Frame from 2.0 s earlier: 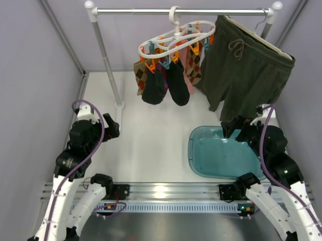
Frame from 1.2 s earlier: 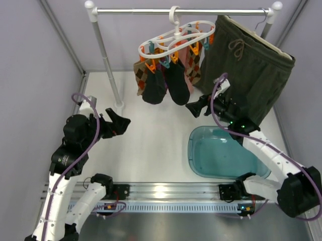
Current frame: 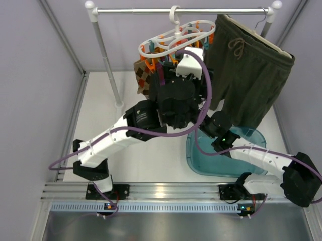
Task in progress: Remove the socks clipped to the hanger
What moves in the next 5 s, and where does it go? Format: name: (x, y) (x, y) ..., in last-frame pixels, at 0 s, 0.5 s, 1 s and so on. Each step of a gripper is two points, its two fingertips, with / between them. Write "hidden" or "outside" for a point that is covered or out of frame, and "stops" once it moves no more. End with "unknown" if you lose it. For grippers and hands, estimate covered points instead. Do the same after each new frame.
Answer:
white clip hanger: (177, 39) (177, 39) (176, 37) (181, 36) (186, 35) (189, 36) (191, 37) (189, 36) (186, 38) stops
black sock: (174, 88) (175, 90) (174, 92) (180, 97) (191, 101) (200, 96) (204, 89) (210, 99) (216, 127) (211, 144) (209, 150)
black sock: (154, 88) (154, 88) (152, 86) hidden hidden hidden hidden (164, 86) hidden (152, 83) (154, 83)
brown argyle sock: (143, 78) (143, 78) (141, 73) (147, 72) (151, 71) (153, 71) (155, 73) (153, 70) (149, 68) stops
maroon and purple sock: (159, 74) (159, 74) (158, 71) hidden hidden hidden hidden (171, 75) hidden (166, 72) (166, 71)
maroon and purple sock: (166, 73) hidden hidden hidden hidden hidden hidden (177, 73) hidden (174, 69) (173, 69)
robot's left gripper: (180, 70)/(204, 73) (171, 57)/(189, 57) (168, 55)/(186, 55) (175, 54)/(180, 54) (178, 54)/(184, 54) (179, 55)/(185, 55) (181, 57)/(187, 57) (178, 55)/(187, 56) (176, 60)/(197, 62) (177, 97)/(197, 104) (126, 98)/(149, 98)
robot's right gripper: (171, 106)/(171, 106) (174, 107)/(174, 107) (174, 109)/(174, 109) (176, 110)/(176, 110) (200, 119)/(200, 119) (210, 118)/(210, 118) (221, 106)/(221, 106) (223, 106)/(223, 106) (227, 112)/(227, 112) (217, 131)/(232, 131) (179, 119)/(191, 112)

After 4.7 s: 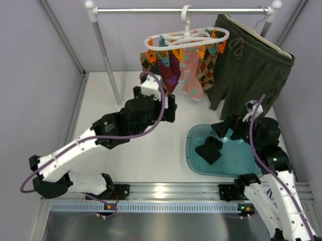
black sock: (152, 83) (155, 82) (157, 82) (156, 85) (154, 87) (164, 99) (195, 125) (219, 145) (223, 152) stops
brown argyle sock: (149, 70) (149, 70) (149, 70) (152, 71) (153, 72) (155, 74) (156, 77) (154, 79) (154, 78) (153, 76) (158, 81)
robot's left gripper: (155, 100)/(176, 105) (111, 101)/(134, 98) (122, 75)/(147, 72) (142, 59)/(163, 58) (143, 57)/(160, 55) (148, 53)/(152, 52) (139, 63)/(161, 61) (117, 91)/(139, 88) (139, 93)/(157, 95) (149, 76)/(154, 78) (161, 89)/(161, 89)
robot's right gripper: (212, 125)/(226, 124) (162, 103)/(174, 94) (150, 94)/(159, 87) (154, 91)/(154, 91) (151, 94)/(151, 94) (157, 100)/(157, 100) (197, 124)/(197, 124) (208, 141)/(227, 140) (197, 138)/(211, 130) (190, 142)/(200, 129) (195, 124)/(206, 110)

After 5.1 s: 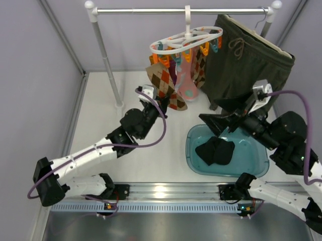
brown argyle sock: (165, 85) (190, 90) (204, 93) (215, 93) (218, 93) hidden hidden (215, 149) (211, 155) stops
maroon and purple sock: (169, 74) (176, 94) (174, 87) (178, 90) (178, 90) (179, 90) (177, 91) (170, 88) (161, 82) (158, 84) (161, 85)
maroon and purple sock: (173, 72) (174, 86) (172, 84) (176, 85) (176, 85) (175, 85) (174, 86) (171, 82) (171, 77) stops
robot's left gripper: (169, 95)/(169, 95) (195, 102)/(195, 102) (207, 95)/(207, 95) (209, 96)/(209, 96) (210, 96)/(210, 96) (208, 101)/(208, 101) (210, 124)/(210, 124) (216, 141)/(230, 155) (185, 123)/(203, 133) (150, 92)/(167, 95) (166, 88)/(167, 88)
robot's right gripper: (199, 114)/(212, 100) (209, 91)/(226, 82) (188, 79)/(207, 72) (187, 76)/(202, 70) (191, 72)/(203, 68) (196, 66)/(200, 65) (179, 77)/(202, 69) (203, 101)/(225, 91) (210, 105)/(233, 98) (209, 114)/(229, 104) (200, 124)/(217, 110)

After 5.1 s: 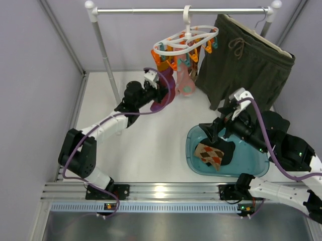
white clip hanger: (187, 40) (191, 41) (190, 40) (188, 41) (188, 40) (191, 40) (195, 38) (195, 37) stops
maroon and purple sock: (163, 84) (187, 90) (190, 85) (185, 80) (182, 76) (192, 80) (207, 86) hidden hidden hidden (211, 83)
maroon and purple sock: (170, 77) (184, 83) (181, 78) (182, 77) (170, 81) (173, 80) (181, 86) (182, 84) (184, 82) stops
robot's left gripper: (170, 89)/(170, 89) (196, 100)/(196, 101) (196, 96)/(202, 98) (190, 89)/(204, 94) (186, 84)/(186, 84) (202, 96)/(202, 96) (218, 104)/(218, 104) (213, 100)/(213, 100) (211, 98)/(211, 98) (210, 99)/(210, 99) (209, 102)/(209, 102)
robot's right gripper: (199, 123)/(216, 109) (209, 110)/(228, 96) (200, 99)/(221, 85) (204, 99)/(224, 86) (201, 103)/(221, 89) (198, 107)/(216, 92) (212, 99)/(231, 87) (178, 87)/(197, 77) (188, 69)/(207, 64) (194, 62)/(212, 58) (193, 67)/(213, 62)

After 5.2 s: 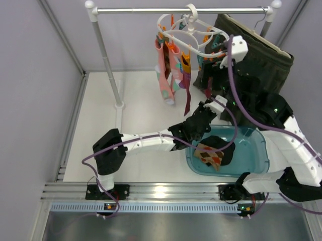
white clip hanger: (194, 35) (194, 35) (194, 34) (194, 34) (194, 32) (192, 32) (189, 34) (188, 36) (191, 36) (200, 37) (203, 38)
maroon and purple sock: (211, 83) hidden (225, 81) (225, 82) (224, 83) (222, 84) hidden (211, 149) stops
maroon and purple sock: (186, 82) (186, 84) (189, 83) (191, 83) (193, 82) (189, 81) (187, 83) (189, 86) (189, 86) (189, 85) (192, 87)
robot's left gripper: (210, 101)/(210, 101) (226, 101)/(226, 101) (233, 100)/(233, 100) (234, 101)/(234, 101) (232, 99)/(232, 99) (225, 107)/(225, 107) (215, 121)/(215, 121) (207, 134)/(220, 147) (181, 102)/(201, 108) (189, 89)/(189, 89) (195, 90)/(195, 90)
robot's right gripper: (199, 72)/(220, 67) (196, 68)/(210, 65) (205, 65)/(217, 62) (206, 59)/(215, 57) (212, 55)/(215, 55) (206, 58)/(209, 57) (203, 60)/(206, 60) (204, 64)/(207, 64) (204, 69)/(208, 68) (198, 82)/(208, 76) (191, 79)/(202, 70)

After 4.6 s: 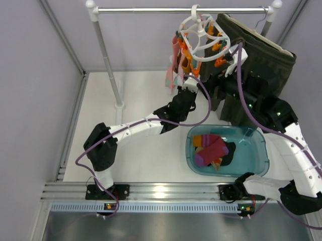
maroon and purple sock: (189, 85) (193, 87) (192, 89) (186, 88) (185, 88) (186, 87) (188, 86) (196, 89) (211, 90) (219, 90) (209, 93)
robot's left gripper: (190, 89)/(190, 89) (197, 90)/(197, 90) (195, 97)/(195, 97) (187, 93)/(187, 93) (186, 91)/(186, 91) (187, 92)/(187, 92) (176, 90)/(193, 91) (162, 89)/(179, 93) (164, 69)/(178, 73) (180, 63)/(190, 68) (183, 56)/(191, 57)
robot's right gripper: (197, 84)/(209, 77) (188, 82)/(200, 73) (204, 102)/(221, 95) (201, 102)/(218, 98) (183, 108)/(196, 102) (182, 99)/(191, 94) (186, 98)/(186, 98) (202, 97)/(202, 97) (216, 101)/(216, 101) (229, 96)/(229, 96) (209, 103)/(209, 103)

